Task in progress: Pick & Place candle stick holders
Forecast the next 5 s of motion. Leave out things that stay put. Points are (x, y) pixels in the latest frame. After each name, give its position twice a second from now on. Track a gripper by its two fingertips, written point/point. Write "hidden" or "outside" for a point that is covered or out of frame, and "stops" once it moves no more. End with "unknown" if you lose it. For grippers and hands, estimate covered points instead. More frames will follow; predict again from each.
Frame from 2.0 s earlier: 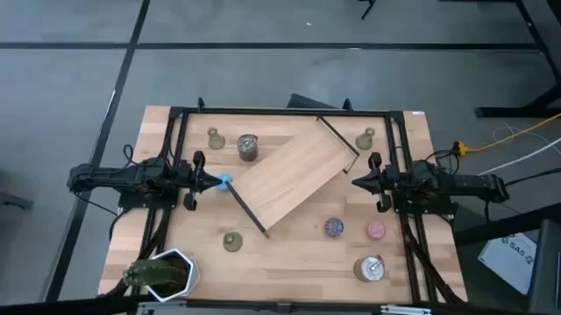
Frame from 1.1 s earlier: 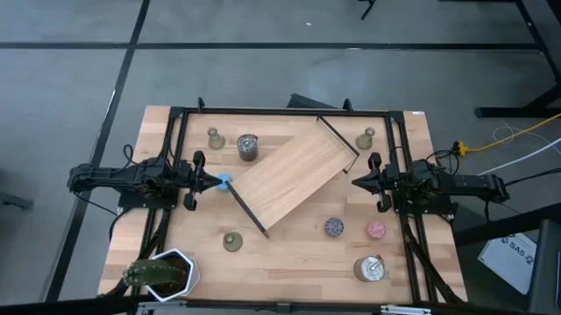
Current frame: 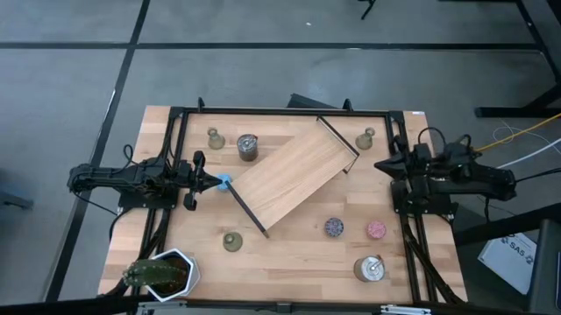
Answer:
robot's right gripper: (375, 166)/(375, 165) (380, 157)/(380, 156) (378, 148)/(378, 148) (377, 149)/(377, 149) (377, 149)/(377, 149) (377, 149)/(377, 149) (371, 133)/(372, 133) (366, 111)/(366, 111) (370, 104)/(370, 104) (378, 109)/(378, 109) (381, 119)/(382, 119)

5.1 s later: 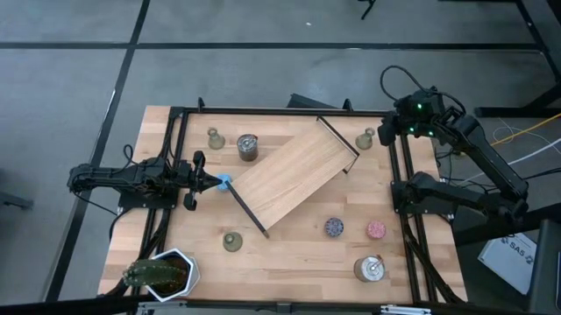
robot's right gripper: (382, 121)/(382, 121) (382, 127)/(385, 126) (378, 129)/(386, 126) (377, 130)/(389, 125) (376, 136)/(388, 132) (373, 136)/(385, 132) (368, 135)/(380, 131) (367, 135)/(379, 131) (364, 135)/(376, 131) stops

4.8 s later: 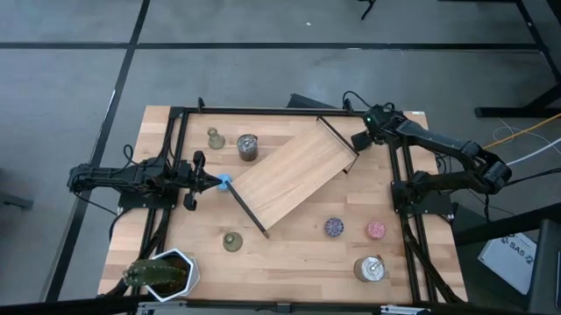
green glass candlestick holder: hidden hidden hidden hidden hidden hidden (349, 117) (334, 126) (321, 134) (319, 135) (317, 136)
robot's right gripper: (363, 136)/(375, 132) (363, 134)/(373, 131) (364, 134)/(372, 131) (365, 131)/(373, 128) (368, 120)/(377, 116) (365, 109)/(374, 104) (355, 109)/(363, 102) (337, 119)/(342, 110) (322, 130)/(326, 121) (320, 129)/(324, 120) (317, 132)/(321, 122)

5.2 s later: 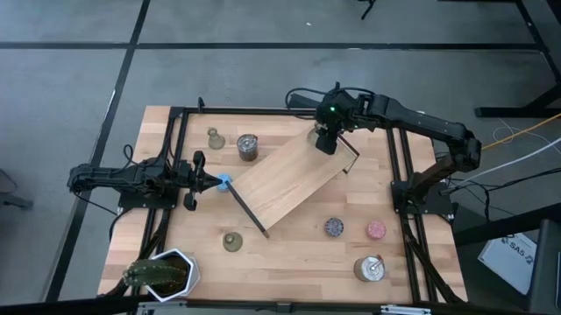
green glass candlestick holder: (316, 136) (316, 139) (318, 136) (318, 136) (319, 136) (319, 136) (315, 139) (310, 142) (304, 148) (297, 153) (290, 159)
robot's right gripper: (317, 131)/(321, 122) (317, 134)/(321, 125) (319, 131)/(323, 122) (320, 130)/(324, 121) (320, 130)/(325, 121) (320, 131)/(324, 122) (313, 138)/(316, 128) (312, 138)/(314, 128) (306, 147)/(307, 136) (291, 153)/(292, 142) (290, 156)/(291, 145)

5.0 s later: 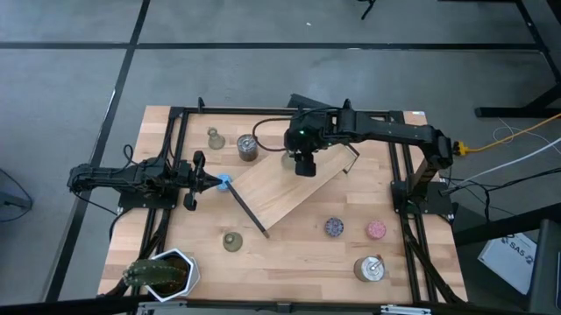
green glass candlestick holder: (290, 159) (291, 160) (292, 161) (292, 161) (293, 163) (292, 163) (289, 162) (288, 159) (295, 169) (299, 176) (302, 180)
robot's right gripper: (290, 156)/(291, 145) (291, 156)/(291, 145) (292, 157)/(292, 146) (294, 158)/(294, 146) (294, 160)/(294, 149) (295, 162)/(294, 150) (290, 158)/(290, 147) (289, 156)/(290, 145) (296, 167)/(296, 155) (304, 171)/(304, 159) (306, 176)/(305, 164)

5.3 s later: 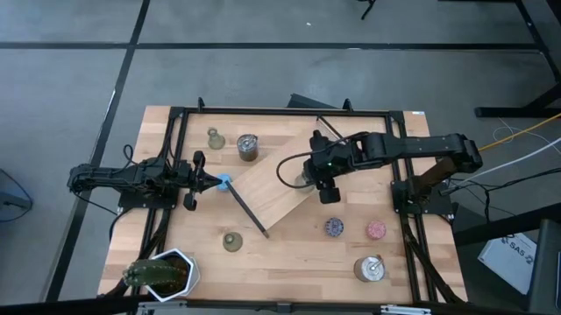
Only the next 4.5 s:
robot's right gripper: (306, 181)/(304, 170) (301, 180)/(299, 168) (300, 177)/(299, 165) (300, 175)/(299, 163) (300, 176)/(299, 163) (299, 179)/(298, 164) (298, 179)/(297, 162) (300, 177)/(300, 157) (319, 170)/(318, 148) (337, 182)/(334, 160)

